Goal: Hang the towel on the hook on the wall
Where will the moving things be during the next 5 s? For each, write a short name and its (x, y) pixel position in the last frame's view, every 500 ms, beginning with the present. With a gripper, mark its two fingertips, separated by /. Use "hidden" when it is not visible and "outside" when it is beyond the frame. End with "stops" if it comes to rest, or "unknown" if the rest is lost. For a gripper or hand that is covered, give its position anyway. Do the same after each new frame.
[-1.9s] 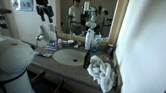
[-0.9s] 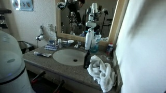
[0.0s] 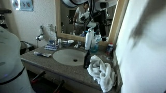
white towel: (102, 73) (102, 73) (102, 73) (102, 73) (102, 73) (102, 73) (102, 73) (102, 73) (103, 70) (107, 59) (115, 40)
gripper: (105, 40)/(103, 35) (110, 51)/(108, 45) (106, 58)/(105, 51) (98, 66)/(99, 58) (98, 67)/(100, 59) (101, 68)/(103, 60) (105, 69)/(107, 62) (105, 70)/(105, 67) (106, 64)/(106, 64) (113, 47)/(113, 46) (123, 13)/(123, 12)

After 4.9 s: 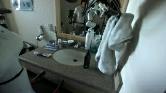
white towel: (114, 43) (120, 22) (121, 11) (124, 7) (127, 8) (130, 10) (131, 11) (131, 12) (131, 13) (131, 14) (130, 16)
gripper: (121, 18)/(122, 17) outside outside outside outside outside outside outside outside outside outside

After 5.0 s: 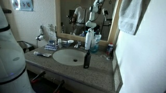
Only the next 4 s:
white towel: (130, 16) (128, 17) (128, 17) stops

